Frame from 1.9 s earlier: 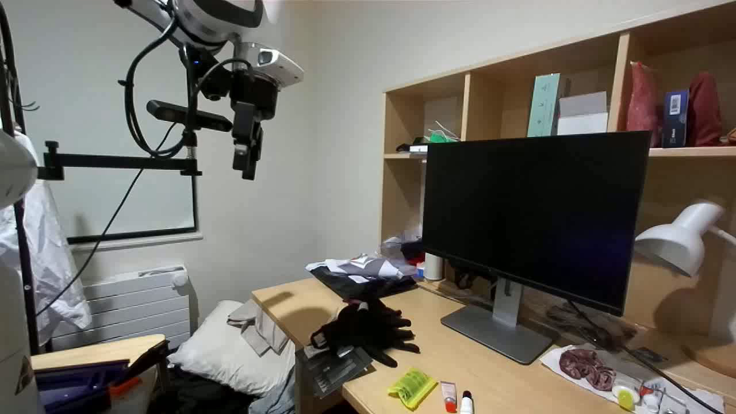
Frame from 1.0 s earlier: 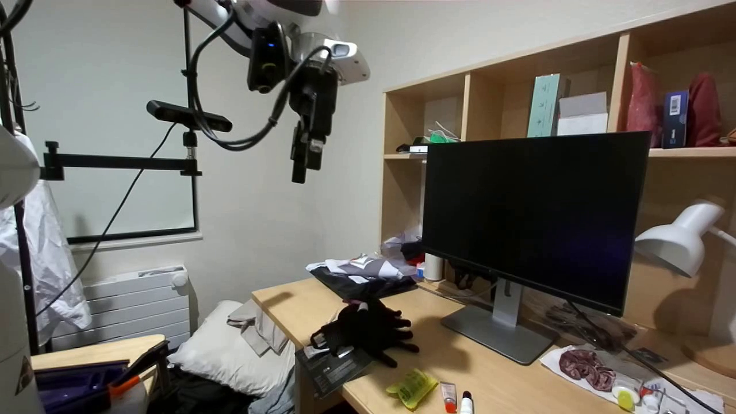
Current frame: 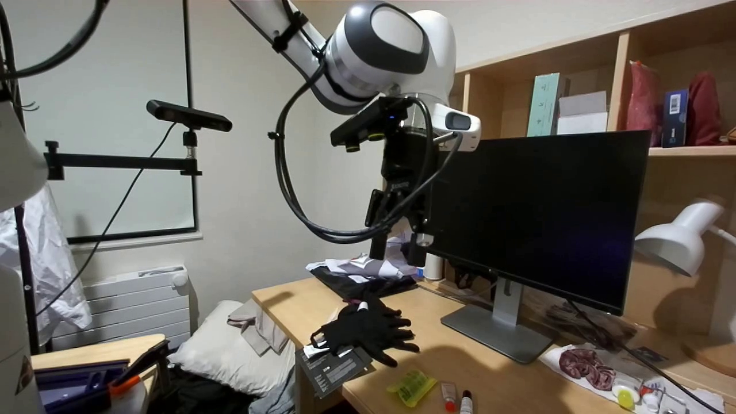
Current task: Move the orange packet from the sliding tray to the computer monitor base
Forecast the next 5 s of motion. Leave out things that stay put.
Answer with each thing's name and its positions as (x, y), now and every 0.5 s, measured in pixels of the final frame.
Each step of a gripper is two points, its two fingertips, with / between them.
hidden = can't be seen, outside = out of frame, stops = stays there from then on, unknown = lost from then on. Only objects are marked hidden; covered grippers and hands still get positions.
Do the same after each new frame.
gripper: (415, 266)/(379, 260) (429, 316)/(379, 303) (467, 399)/(393, 369) (475, 397)/(401, 368) outside outside outside outside outside outside outside

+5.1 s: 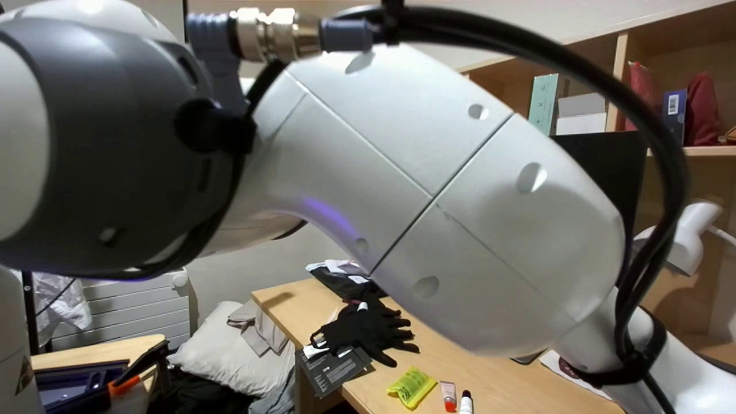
orange and white packet: hidden hidden hidden hidden hidden hidden hidden (460, 407) (479, 399) (487, 399) (504, 372)
gripper: outside outside outside outside outside outside outside outside outside outside (524, 378)/(519, 378)

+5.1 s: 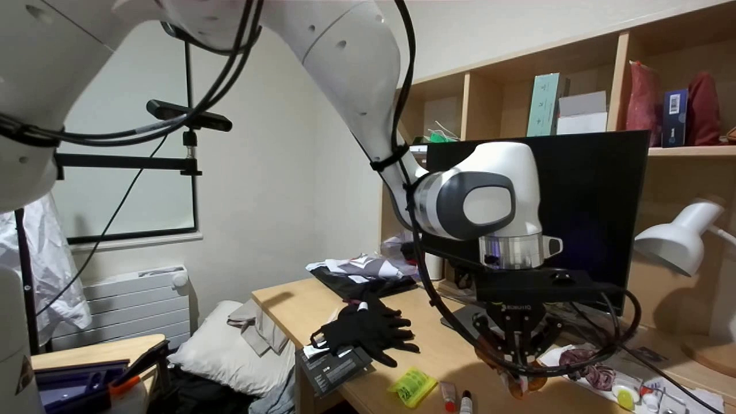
orange and white packet: (509, 363) (497, 354) (484, 345) (477, 337) (478, 329) (483, 324) (488, 325) stops
gripper: (523, 375)/(518, 375) (507, 369)/(503, 369) (504, 370)/(500, 370) (479, 336)/(475, 336) (479, 337)/(476, 336) (494, 336)/(484, 335) (504, 327)/(476, 325) (506, 307)/(469, 305) (494, 294)/(456, 291) (475, 275)/(440, 269) (439, 245)/(412, 238)

